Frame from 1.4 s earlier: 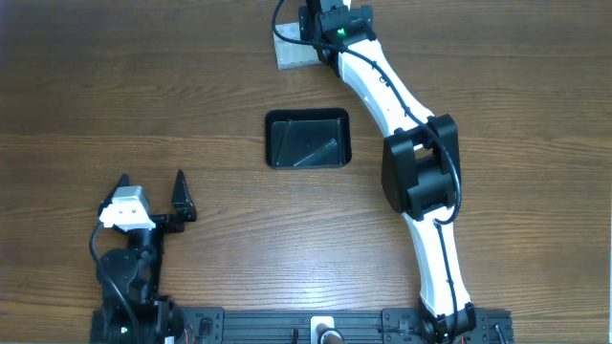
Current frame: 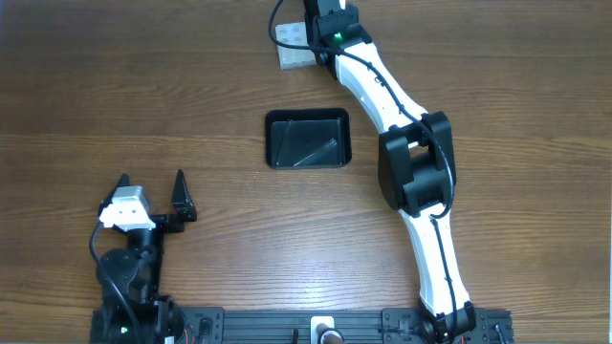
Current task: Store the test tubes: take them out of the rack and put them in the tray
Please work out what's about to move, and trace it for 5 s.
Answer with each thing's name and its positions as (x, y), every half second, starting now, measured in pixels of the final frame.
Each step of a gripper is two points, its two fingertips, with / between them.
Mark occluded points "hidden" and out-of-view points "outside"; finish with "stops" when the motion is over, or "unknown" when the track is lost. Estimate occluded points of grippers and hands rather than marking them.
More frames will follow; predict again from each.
clear test tube: hidden hidden (320, 67) (312, 116) (297, 140) (296, 142) (300, 143) (298, 146) stops
robot's right gripper: (332, 14)/(335, 14) outside (324, 7)/(328, 7) (311, 86)/(314, 86) (298, 115)/(301, 115) (298, 118)/(301, 118) (299, 119)/(306, 120) (276, 102)/(303, 107) (290, 63)/(338, 63) (361, 48)/(427, 39) (400, 138)/(464, 132)

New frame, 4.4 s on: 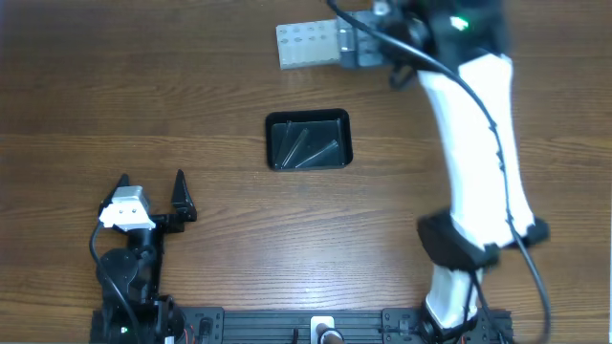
robot's right gripper: (347, 43)/(410, 34) (402, 125)/(469, 118) (382, 116)/(440, 111) (394, 102)/(451, 101) (448, 147)/(501, 160) (460, 170)/(512, 187) (449, 170)/(501, 183) (423, 174)/(474, 176) stops

